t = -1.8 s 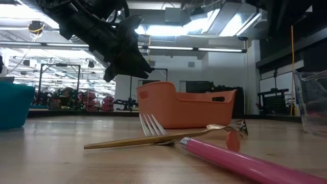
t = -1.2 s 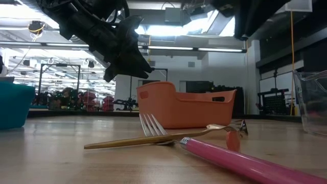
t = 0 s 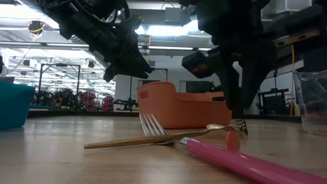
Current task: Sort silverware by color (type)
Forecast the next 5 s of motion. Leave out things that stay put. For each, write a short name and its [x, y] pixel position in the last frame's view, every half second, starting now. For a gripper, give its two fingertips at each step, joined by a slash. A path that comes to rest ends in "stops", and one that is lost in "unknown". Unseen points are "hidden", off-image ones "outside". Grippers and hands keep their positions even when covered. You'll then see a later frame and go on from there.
orange-handled fork: [236, 136] [238, 136] [245, 138] [242, 137] [240, 136] [247, 139] [228, 134] [223, 121] [217, 108] [180, 38] hidden
robot's left gripper: [147, 77]/[150, 72] [147, 77]/[150, 72] [147, 77]/[150, 72] [147, 77]/[150, 72] [147, 77]/[150, 72] [147, 77]/[150, 72] [147, 77]/[150, 72] [147, 77]/[150, 72] [148, 50]/[149, 44] outside outside
robot's right gripper: [244, 108]/[233, 109] [238, 114]/[227, 114] [242, 126]/[232, 126] [235, 116]/[226, 116] [249, 125]/[238, 125] [252, 135]/[241, 135] [244, 136]/[243, 136] [241, 127]/[240, 127] [230, 114]/[230, 114] [175, 41]/[175, 41] outside

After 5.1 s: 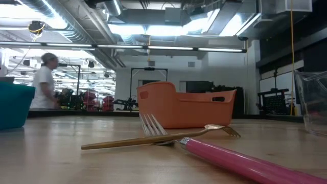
orange-handled fork: hidden hidden hidden [202, 9] [194, 12] [178, 8] [173, 8] [173, 8] [173, 9] [169, 6] [117, 4]
robot's left gripper: outside outside [133, 8]/[132, 5] [157, 9]/[158, 5] [168, 2]/outside outside [168, 0]/outside outside outside outside outside
robot's right gripper: outside outside outside outside [187, 9]/[187, 9] [171, 4]/[171, 4] [167, 4]/[167, 4] [167, 7]/[167, 7] [166, 8]/[166, 8] [167, 10]/[165, 15] [176, 16]/[173, 22]

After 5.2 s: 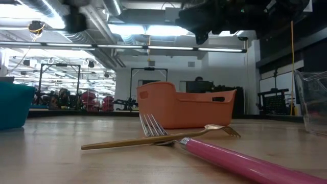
orange-handled fork: [84, 4] [38, 35] [23, 57] [8, 80] hidden hidden hidden hidden hidden hidden hidden
robot's left gripper: outside [10, 32]/[10, 32] outside outside outside outside outside outside [76, 16]/[76, 7] [103, 26]/[104, 21] [109, 32]/[111, 28]
robot's right gripper: [179, 15]/[176, 22] [179, 13]/[176, 20] [180, 11]/[177, 17] outside outside outside outside [200, 5]/[193, 10] [206, 11]/[198, 17] [214, 6]/[205, 12] outside

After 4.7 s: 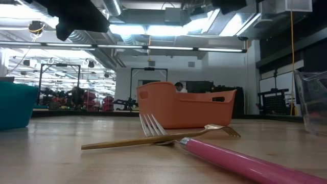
gold fork: [162, 138] [162, 138] [162, 138] [162, 138] [162, 138] [162, 138] [163, 136] [163, 131] [162, 126] [163, 62] [181, 25]
robot's right gripper: outside/[213, 4] outside [205, 40]/[194, 45] [203, 101]/[192, 100] [202, 113]/[191, 111] [204, 139]/[193, 134] [204, 144]/[196, 141] [201, 143]/[200, 143] [195, 129]/[195, 129] [187, 63]/[187, 63] [218, 24]/[218, 24]

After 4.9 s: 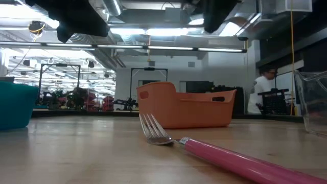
gold fork: [181, 25] hidden hidden hidden [320, 45] [317, 54] [322, 65] [322, 72] [323, 75] hidden hidden
robot's right gripper: [211, 31]/[211, 31] outside outside outside outside outside outside outside outside outside outside

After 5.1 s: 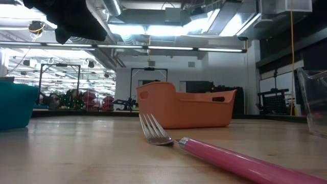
robot's right gripper: outside outside outside outside [198, 7]/[200, 12] [176, 1]/[179, 8] [169, 30]/[173, 37] [171, 102]/[178, 106] [172, 114]/[179, 117] [176, 115]/[182, 118] [175, 113]/[182, 115]

